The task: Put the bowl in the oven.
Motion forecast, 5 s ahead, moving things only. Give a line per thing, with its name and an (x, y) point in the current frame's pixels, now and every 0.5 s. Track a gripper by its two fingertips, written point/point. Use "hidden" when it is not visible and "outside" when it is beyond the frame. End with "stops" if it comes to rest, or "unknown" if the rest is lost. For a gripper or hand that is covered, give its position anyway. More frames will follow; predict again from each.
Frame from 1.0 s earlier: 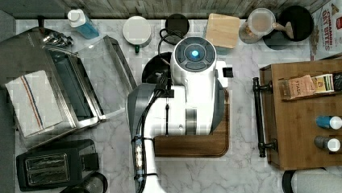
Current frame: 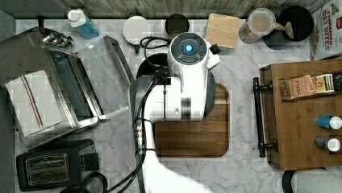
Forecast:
black bowl: (158, 75) (139, 77) (126, 74) (106, 74) (92, 81) (84, 90) (82, 90) (80, 91) (79, 91) (71, 94) (67, 95)
gripper: (186, 83)/(180, 81) (167, 79)/(161, 79) (154, 70)/(149, 71) (133, 62)/(128, 64) (117, 65)/(112, 67) (103, 72)/(99, 74) (93, 87)/(89, 89) (82, 89)/(77, 91) (83, 85)/(76, 88) (91, 78)/(70, 82) (105, 71)/(83, 73)

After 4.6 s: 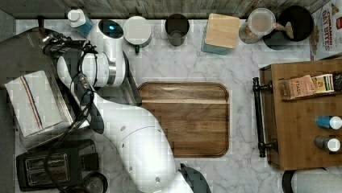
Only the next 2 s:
gripper: (92, 76)/(70, 79) (108, 71)/(86, 72) (116, 67)/(92, 68) (115, 61)/(91, 63) (115, 61)/(92, 63)

